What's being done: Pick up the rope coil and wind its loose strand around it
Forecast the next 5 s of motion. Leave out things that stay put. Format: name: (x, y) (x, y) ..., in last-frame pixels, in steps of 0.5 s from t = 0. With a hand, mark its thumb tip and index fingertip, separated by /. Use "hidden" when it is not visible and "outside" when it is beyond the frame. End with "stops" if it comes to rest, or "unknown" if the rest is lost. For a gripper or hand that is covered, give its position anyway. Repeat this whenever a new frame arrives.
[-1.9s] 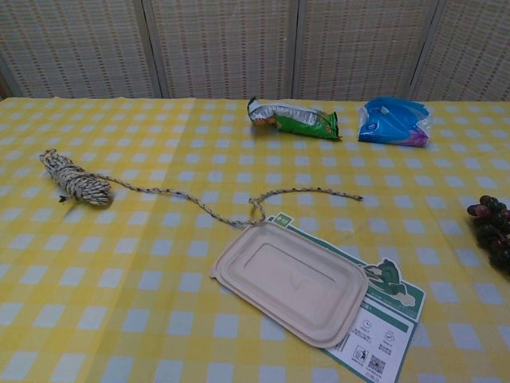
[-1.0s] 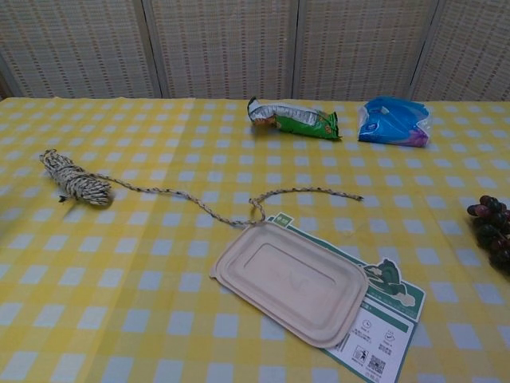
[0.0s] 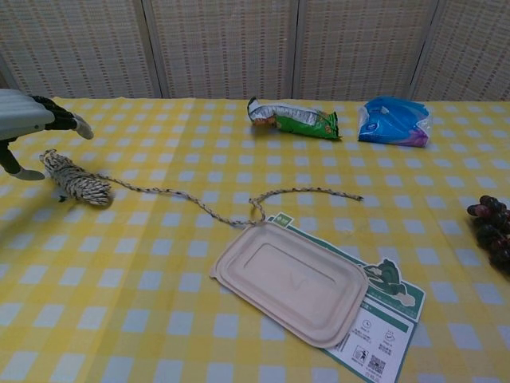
beige speckled rope coil: (80, 182) (80, 182) (80, 183) (77, 183) (71, 168) (63, 125) (69, 72) (69, 49) (66, 54) (61, 56) (61, 65)
left hand: (43, 177)/(91, 136) (42, 186)/(86, 154) (46, 192)/(80, 168) (46, 190)/(64, 173) (43, 180)/(55, 160) (51, 147)/(51, 120) (59, 101)/(53, 64) (57, 82)/(50, 41) (52, 88)/(46, 45) (44, 90)/(39, 49) (44, 99)/(39, 57)
right hand: outside outside outside outside outside outside (508, 120)/(463, 103) (393, 127)/(363, 115) (341, 176)/(324, 163) (320, 184)/(306, 171) (313, 188)/(303, 179)

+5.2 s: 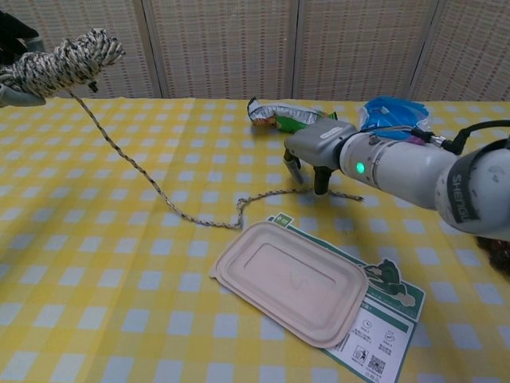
beige speckled rope coil: (61, 69) (59, 72) (57, 74) (51, 63) (38, 33) (65, 54) (135, 77) (194, 62) (213, 31) (235, 16) (248, 28)
left hand: (44, 102)/(39, 60) (44, 105)/(39, 64) (42, 108)/(37, 66) (37, 97)/(29, 57) (25, 71)/(11, 30) (52, 87)/(41, 50) (121, 107)/(113, 73) (181, 97)/(171, 58) (207, 62)/(193, 28) (203, 20)/(186, 0) outside
right hand: (311, 190)/(301, 183) (308, 193)/(304, 187) (307, 193)/(306, 189) (308, 186)/(307, 183) (308, 170)/(308, 166) (269, 119)/(271, 113) (194, 27)/(197, 19) outside outside (294, 28)/(296, 24) (328, 86)/(331, 81)

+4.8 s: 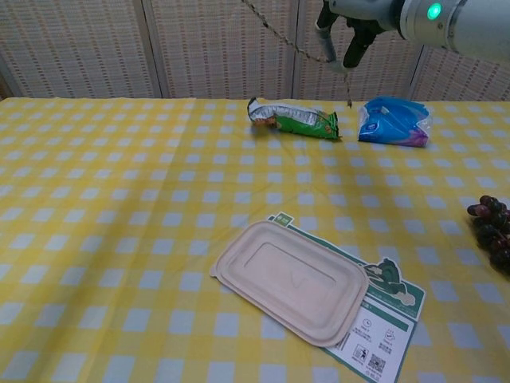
beige speckled rope coil: (283, 37) (196, 14) (127, 3) (118, 22) (153, 56) (187, 61) (196, 39) (164, 12) (137, 1) (127, 0) (123, 8)
left hand: outside outside outside (117, 51)/(107, 15) (145, 85)/(135, 45) (170, 97)/(163, 49) (176, 80)/(169, 29) (158, 33)/(147, 5) (146, 10)/(134, 0) (134, 13)/(122, 0) (126, 30)/(114, 0)
right hand: (329, 65)/(332, 60) (326, 117)/(328, 112) (301, 139)/(304, 133) (239, 93)/(242, 86) (174, 24)/(178, 16) outside outside (272, 30)/(276, 22) (287, 73)/(290, 67) (295, 112)/(298, 106) (282, 123)/(286, 118)

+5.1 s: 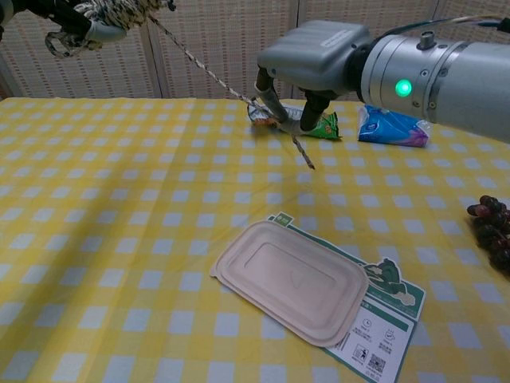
beige speckled rope coil: (123, 10) (147, 37) (169, 59) (183, 55) (184, 56) (188, 54) (192, 47) (193, 41) (187, 42) (162, 40) (133, 34)
left hand: (125, 34)/(112, 0) (139, 64)/(123, 24) (155, 85)/(142, 44) (167, 83)/(154, 40) (168, 85)/(156, 42) (170, 85)/(159, 41) (173, 80)/(161, 34) (175, 75)/(162, 28) (171, 76)/(157, 28) (149, 73)/(133, 26) (122, 65)/(105, 21)
right hand: (279, 124)/(283, 119) (220, 66)/(224, 59) (181, 11)/(186, 4) (180, 4)/(185, 0) (165, 9)/(168, 2) outside outside outside outside outside outside

